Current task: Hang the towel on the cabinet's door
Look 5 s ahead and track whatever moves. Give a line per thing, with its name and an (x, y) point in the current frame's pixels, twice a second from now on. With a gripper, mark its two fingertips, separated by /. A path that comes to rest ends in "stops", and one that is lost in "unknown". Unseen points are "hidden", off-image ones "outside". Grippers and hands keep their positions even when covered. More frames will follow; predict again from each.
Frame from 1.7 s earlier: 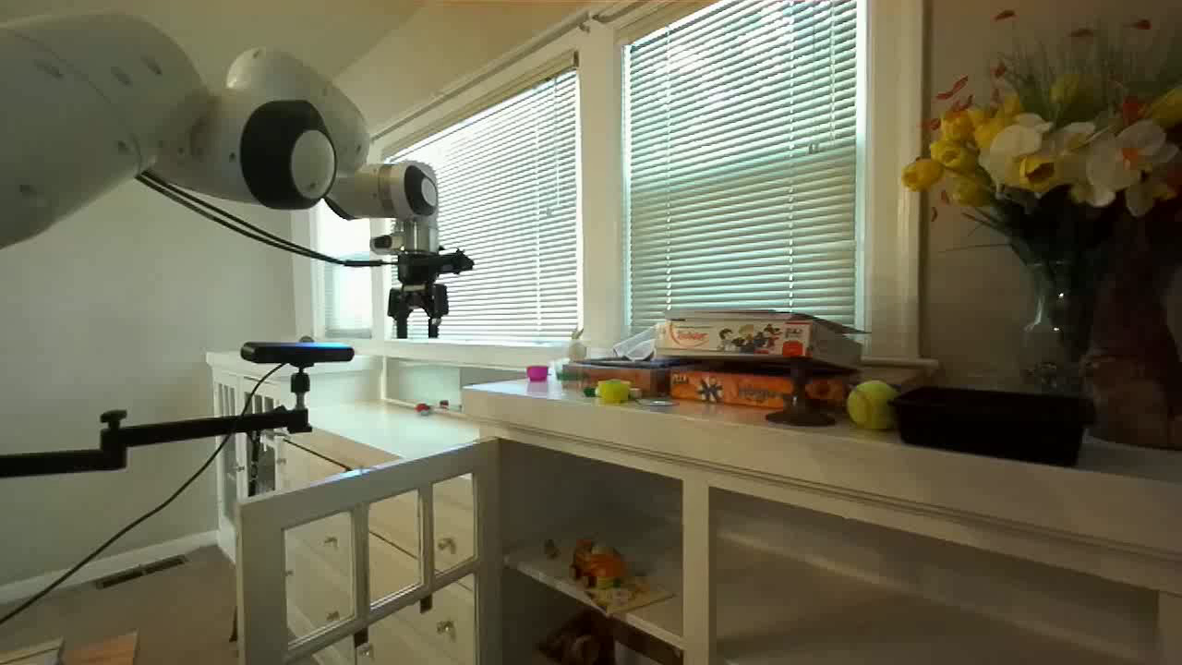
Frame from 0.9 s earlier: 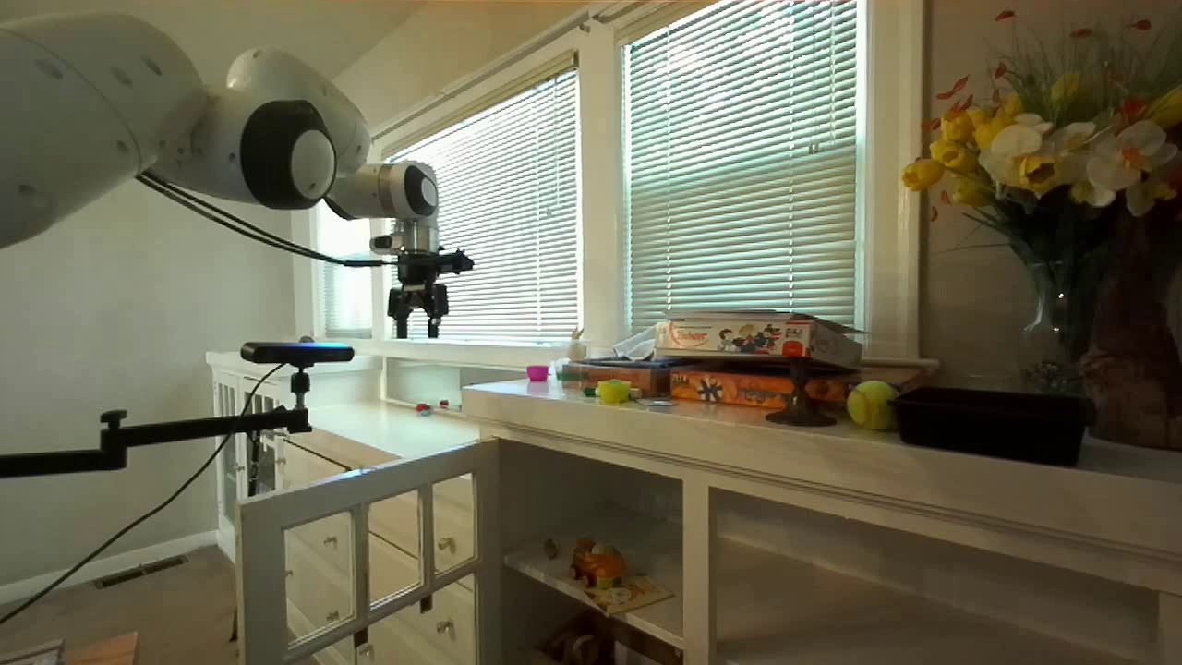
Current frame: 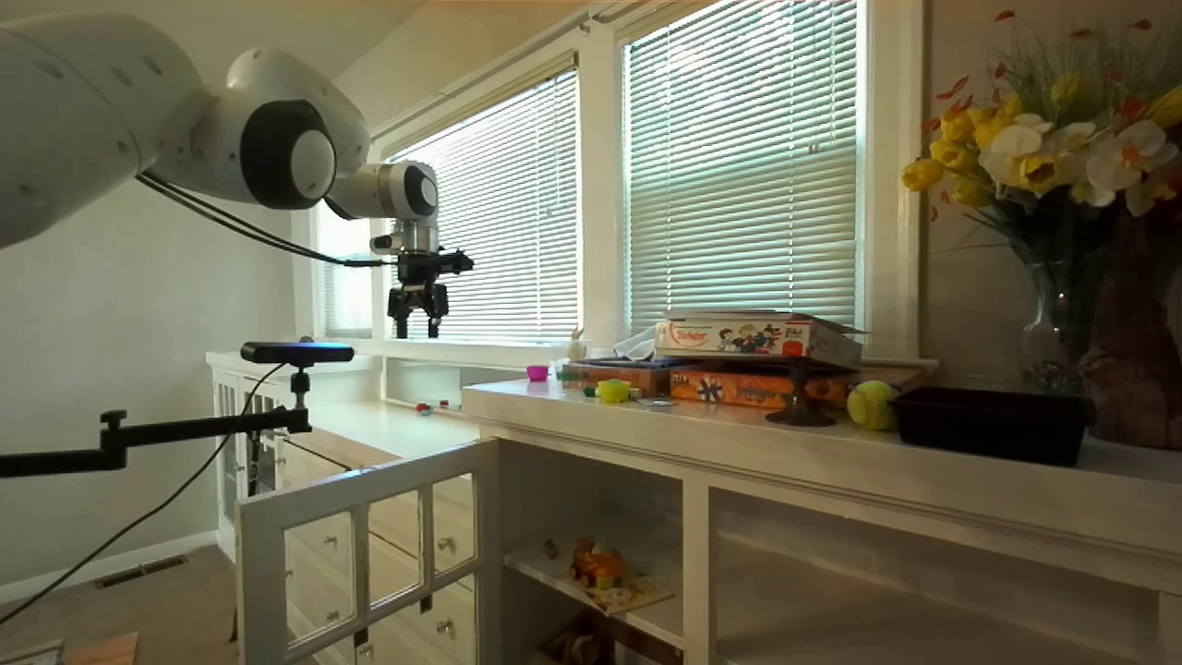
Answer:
gripper: (406, 338)/(434, 337) (406, 338)/(434, 337) (406, 338)/(434, 337) (406, 338)/(434, 337) (415, 334)/(443, 333) (446, 311)/(475, 312) (442, 290)/(475, 285) (470, 273)/(504, 264) (511, 268)/(543, 257) (528, 267)/(557, 263) (548, 269)/(576, 263)

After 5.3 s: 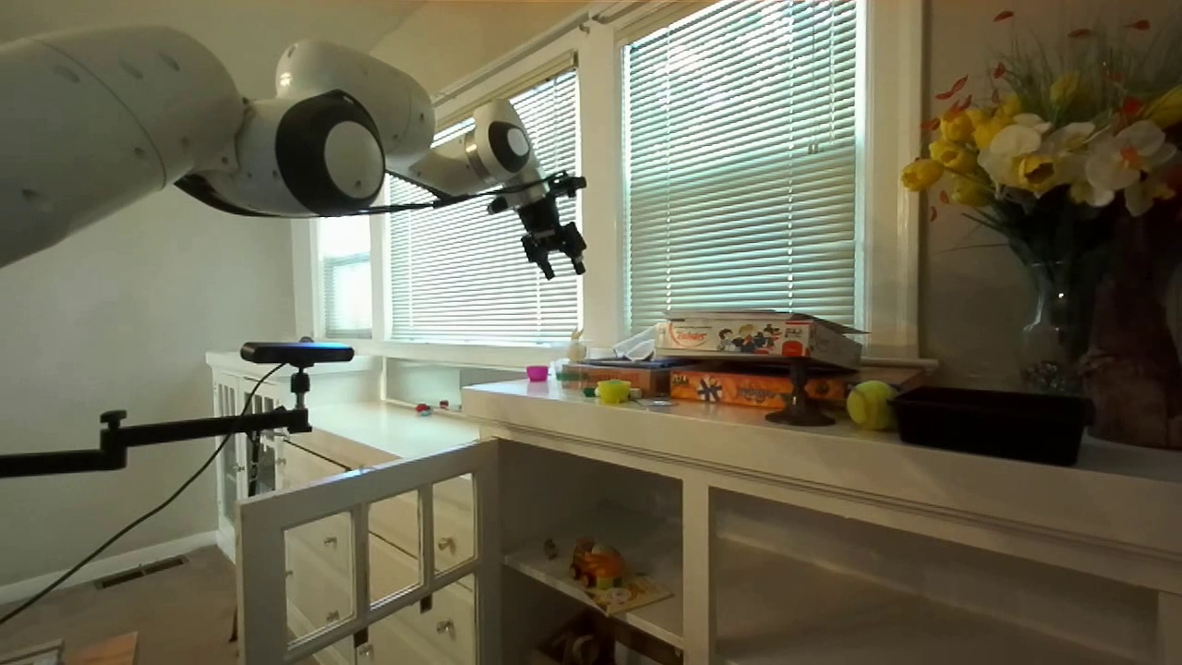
gripper: (554, 277)/(581, 272) (557, 282)/(585, 278) (565, 281)/(593, 279) (584, 291)/(612, 286) (615, 292)/(644, 286) (621, 321)/(649, 316) (616, 344)/(644, 340) (611, 347)/(640, 344) (618, 345)/(647, 343) (620, 353)/(650, 352) (621, 357)/(641, 358)

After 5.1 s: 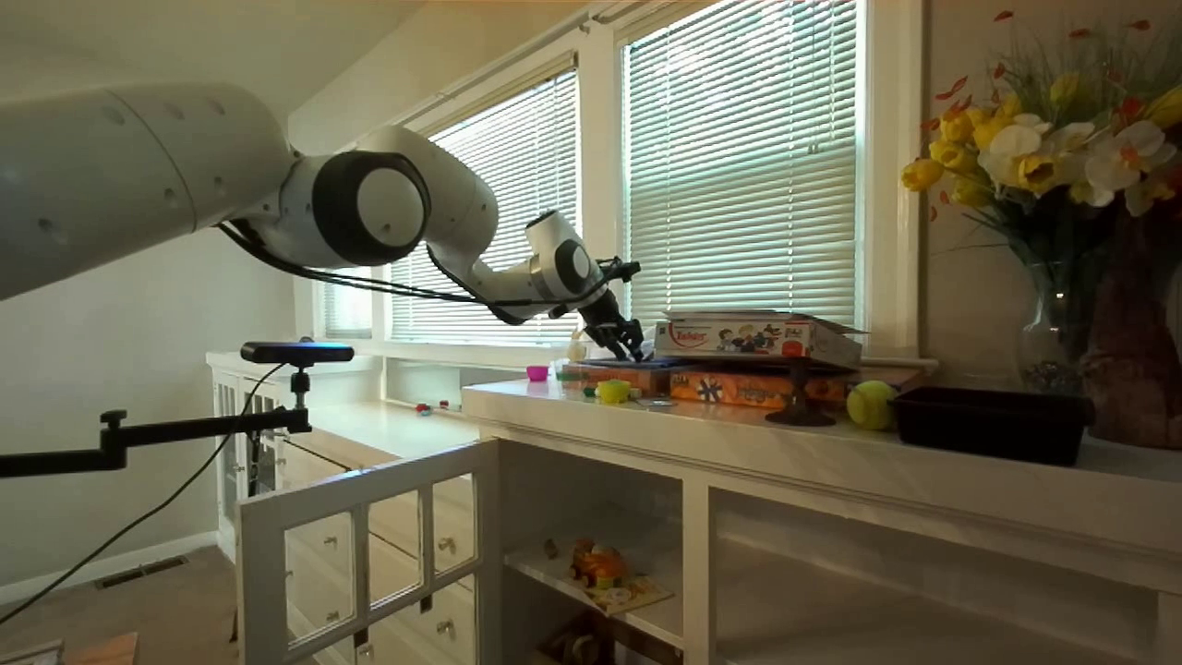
gripper: (623, 357)/(639, 358) (631, 357)/(631, 357) (617, 337)/(618, 337) (612, 320)/(612, 320) (632, 329)/(646, 329) (630, 344)/(659, 343) (625, 354)/(656, 354) (617, 357)/(648, 358) (608, 357)/(640, 358) (608, 357)/(641, 355) (618, 353)/(651, 352)

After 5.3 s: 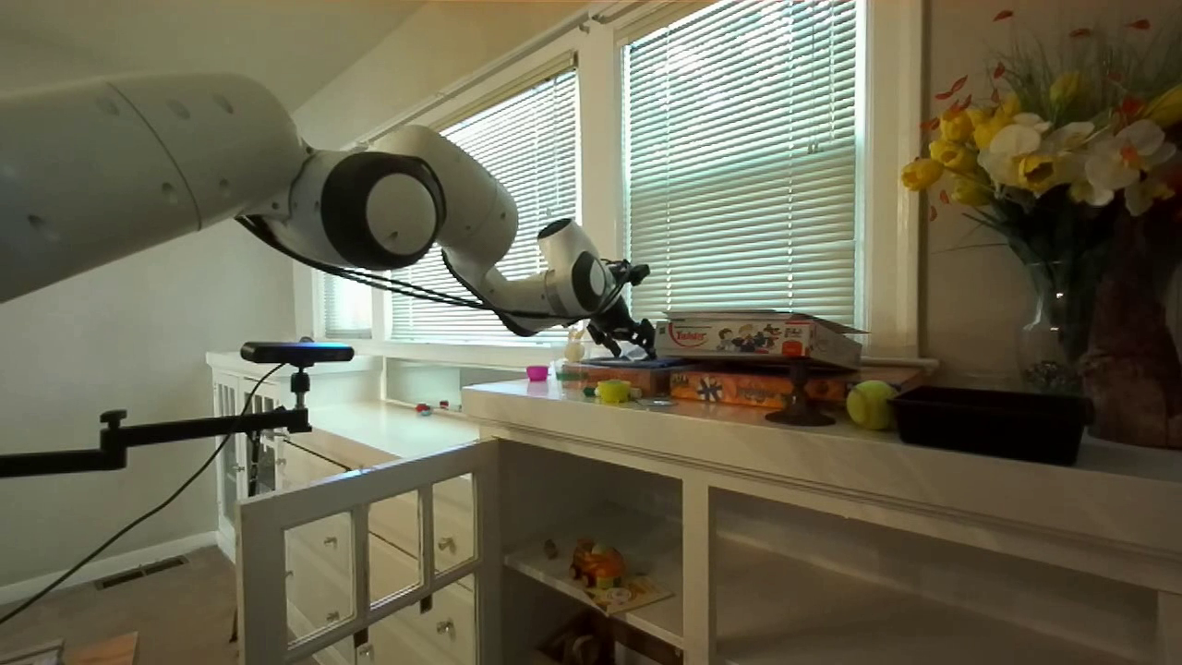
white printed towel: (643, 345) (646, 345) (646, 345) (644, 343) (643, 328) (641, 313) (639, 312) (633, 332) (628, 329) (617, 306) (588, 304)
gripper: (620, 354)/(653, 356) (630, 357)/(652, 360) (634, 357)/(637, 357) (629, 350)/(630, 350) (610, 297)/(612, 297) (615, 248)/(616, 248) (616, 244)/(617, 244) (614, 286)/(615, 287) (598, 276)/(599, 277) (567, 218)/(568, 218) (551, 171)/(552, 172)

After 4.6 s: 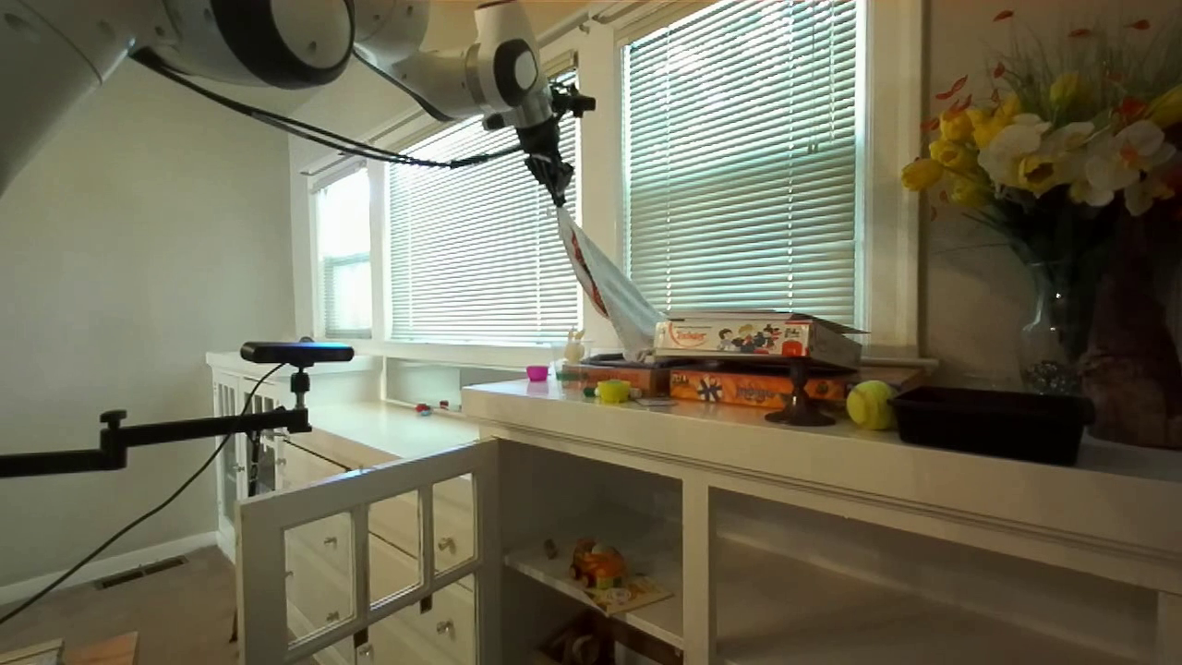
white printed towel: (615, 301) (582, 305) (573, 304) (593, 274) (610, 251) (585, 222) (565, 208) (548, 214) (500, 237) (502, 278) (553, 337)
gripper: (562, 203)/(562, 203) (552, 172)/(553, 173) (553, 173)/(554, 173) (573, 117)/(574, 117) (584, 56)/(585, 56) (571, 13)/(572, 12) outside (524, 16)/(525, 15) (491, 39)/(493, 39) (523, 66)/(525, 67) (537, 129)/(538, 129)

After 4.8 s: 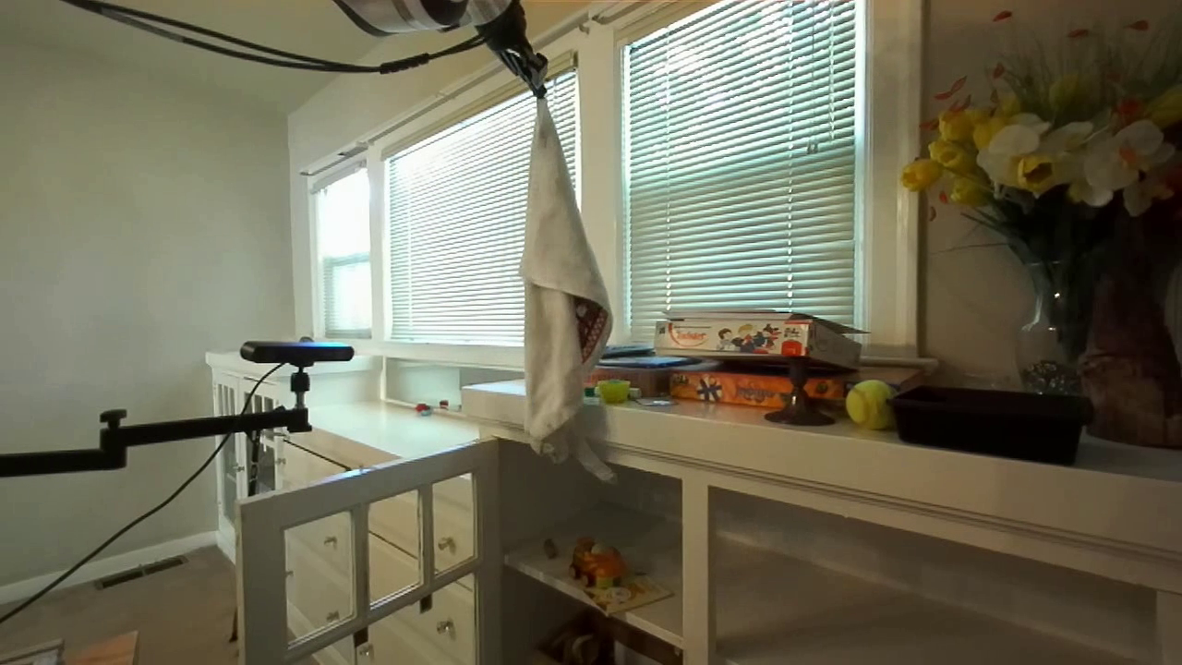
white printed towel: (561, 308) (538, 376) (498, 397) (466, 411) (459, 422) (467, 449) (464, 471) (443, 478) (449, 480) (454, 492) (449, 502)
gripper: (542, 92)/(543, 93) (523, 173)/(524, 173) (492, 211)/(492, 212) (442, 220)/(443, 221) (443, 237)/(444, 238) (463, 264)/(464, 264) (457, 280)/(458, 281) (443, 284)/(444, 284) (446, 285)/(447, 286) (446, 299)/(447, 300) (429, 314)/(431, 314)

